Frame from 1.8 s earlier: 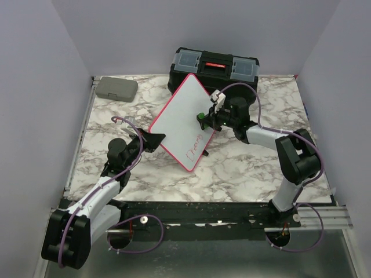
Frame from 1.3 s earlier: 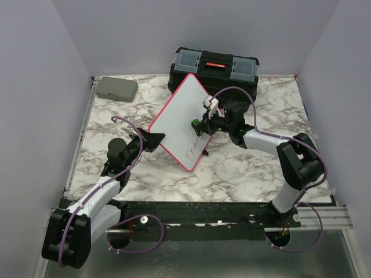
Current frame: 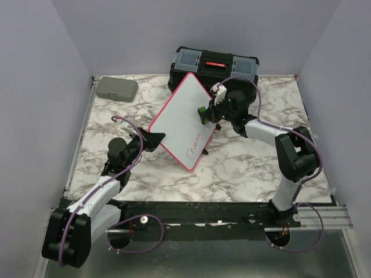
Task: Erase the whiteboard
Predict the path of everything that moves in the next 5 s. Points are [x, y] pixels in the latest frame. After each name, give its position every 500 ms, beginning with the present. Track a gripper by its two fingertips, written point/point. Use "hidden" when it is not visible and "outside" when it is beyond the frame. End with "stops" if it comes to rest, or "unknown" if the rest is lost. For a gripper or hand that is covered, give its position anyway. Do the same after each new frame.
green and black eraser: [203, 114] [203, 119] [186, 129] [196, 113] [202, 110] [193, 124] [191, 127] [190, 138] [190, 148] [190, 157] [191, 154]
robot's right gripper: [202, 114]/[203, 113] [203, 120]/[203, 119] [186, 129]/[186, 128] [181, 114]/[181, 114] [207, 108]/[208, 107] [182, 132]/[183, 132] [194, 113]/[195, 113] [181, 141]/[181, 141] [189, 148]/[189, 147] [188, 156]/[188, 155] [189, 154]/[189, 154]

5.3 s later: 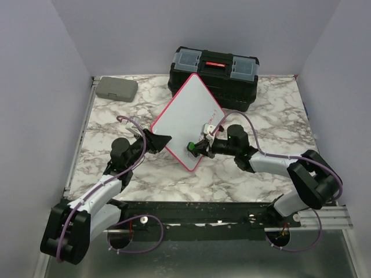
green and black eraser: [192, 149] [195, 146] [195, 148] [195, 154] [191, 159] [191, 156] [188, 158] [189, 155] [190, 152] [191, 154] [192, 160]
robot's left gripper: [167, 136]/[170, 136] [174, 146]/[179, 146] [179, 144]/[179, 144] stops
robot's right gripper: [192, 147]/[192, 147] [194, 145]/[194, 145] [194, 146]/[194, 145] [195, 152]/[195, 151] [192, 157]/[192, 156] [190, 157]/[190, 157] [188, 156]/[188, 155] [188, 154]/[188, 154] [192, 147]/[192, 146] [187, 152]/[188, 152] [195, 151]/[195, 150]

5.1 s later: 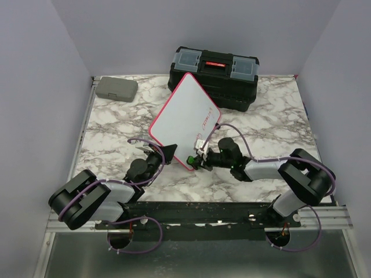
green and black eraser: [192, 162] [190, 161] [191, 160] [195, 158] [198, 156] [198, 160] [201, 159] [195, 165] [196, 150] [193, 148] [193, 148]
robot's right gripper: [191, 161]/[192, 161] [191, 159]/[191, 158] [192, 156]/[192, 156] [193, 159]/[193, 159] [202, 150]/[202, 150] [194, 164]/[194, 164] [201, 158]/[201, 157] [195, 162]/[195, 162] [196, 154]/[196, 154] [192, 137]/[192, 137] [192, 155]/[192, 155]

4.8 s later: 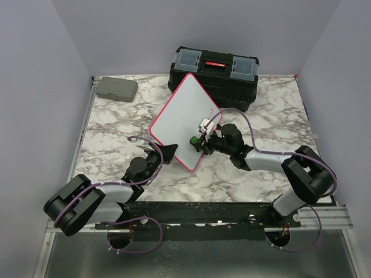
green and black eraser: [196, 143] [189, 156] [196, 146] [188, 148] [197, 143] [191, 149] [192, 146] [194, 142] [196, 138] [192, 135] [195, 138]
robot's right gripper: [195, 142]/[195, 142] [189, 154]/[189, 153] [194, 145]/[195, 144] [187, 146]/[187, 146] [195, 142]/[196, 141] [190, 147]/[190, 147] [194, 142]/[194, 141] [191, 138]/[191, 138] [195, 137]/[195, 136] [189, 137]/[189, 137] [196, 139]/[196, 138]

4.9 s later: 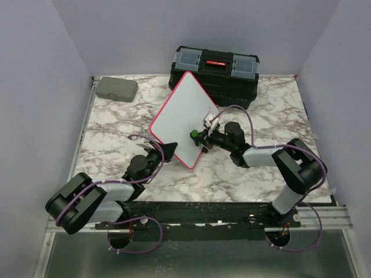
green and black eraser: [196, 137] [191, 145] [198, 134] [192, 142] [203, 102] [198, 144] [197, 140] [195, 146] [201, 136] [200, 138] [203, 129]
robot's right gripper: [195, 136]/[195, 136] [190, 144]/[190, 143] [197, 133]/[197, 133] [190, 140]/[191, 140] [202, 102]/[202, 102] [197, 143]/[197, 142] [200, 136]/[200, 136] [195, 146]/[195, 145] [200, 133]/[200, 132] [198, 137]/[199, 137] [201, 124]/[201, 124]

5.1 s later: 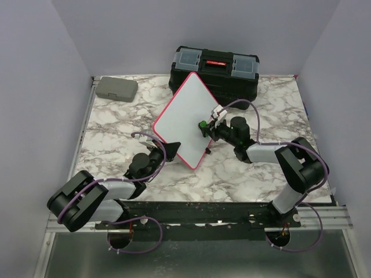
green and black eraser: [204, 127] [198, 135] [200, 131] [198, 138] [201, 131] [201, 134] [199, 122] [203, 130] [203, 132] [204, 134] [200, 130]
robot's right gripper: [203, 127]/[203, 126] [197, 138]/[197, 137] [200, 127]/[200, 126] [197, 138]/[197, 137] [201, 129]/[201, 129] [200, 134]/[200, 133] [199, 120]/[200, 120] [202, 129]/[202, 129] [199, 124]/[200, 124] [205, 129]/[206, 129] [200, 128]/[200, 127]

